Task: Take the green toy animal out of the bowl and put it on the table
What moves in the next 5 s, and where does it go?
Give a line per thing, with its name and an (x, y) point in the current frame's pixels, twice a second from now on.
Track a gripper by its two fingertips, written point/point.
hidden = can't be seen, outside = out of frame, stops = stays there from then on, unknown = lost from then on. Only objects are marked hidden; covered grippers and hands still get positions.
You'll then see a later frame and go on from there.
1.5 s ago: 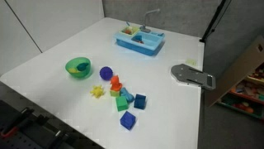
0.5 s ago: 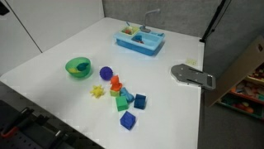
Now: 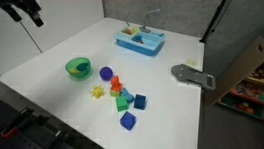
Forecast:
teal green toy animal: (82, 67) (82, 67) (82, 67) (82, 67) (82, 67) (82, 67) (82, 67) (82, 67) (82, 67) (80, 62) (77, 56)
gripper: (40, 27)/(20, 22) (63, 38)/(47, 34) (71, 49)/(57, 44) (72, 51)/(57, 46) (78, 60)/(64, 56) (82, 62)/(70, 59) (86, 64)/(73, 61) (86, 67)/(74, 64) (87, 69)/(76, 66) (86, 69)/(79, 67) (82, 62)/(77, 61)

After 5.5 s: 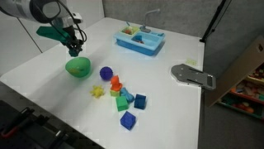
teal green toy animal: (75, 52) (89, 54) (103, 57) (115, 60) (124, 66) (133, 71) (140, 76) (144, 78) (145, 83) (146, 85) (146, 87)
gripper: (78, 54)/(72, 52) (84, 45)/(79, 44) (102, 52)/(97, 50) (123, 64)/(117, 60) (138, 76)/(132, 71) (137, 76)/(131, 71) (144, 78)/(138, 74) (147, 80)/(141, 76) (147, 85)/(142, 82) (149, 87)/(144, 84) (148, 90)/(143, 87)

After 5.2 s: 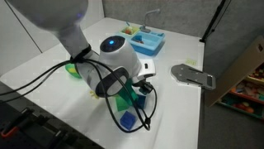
teal green toy animal: (146, 88) (146, 90) (146, 91) (149, 93) (158, 93) (161, 89) stops
gripper: (147, 91)/(143, 88) (148, 94)/(143, 90) (147, 95)/(142, 91) (150, 97)/(144, 93) (152, 98)/(138, 89) (143, 95)/(129, 86) (137, 82)/(123, 74) (123, 70)/(111, 63) (105, 66)/(94, 59) (91, 52)/(79, 45) (78, 30)/(63, 24)

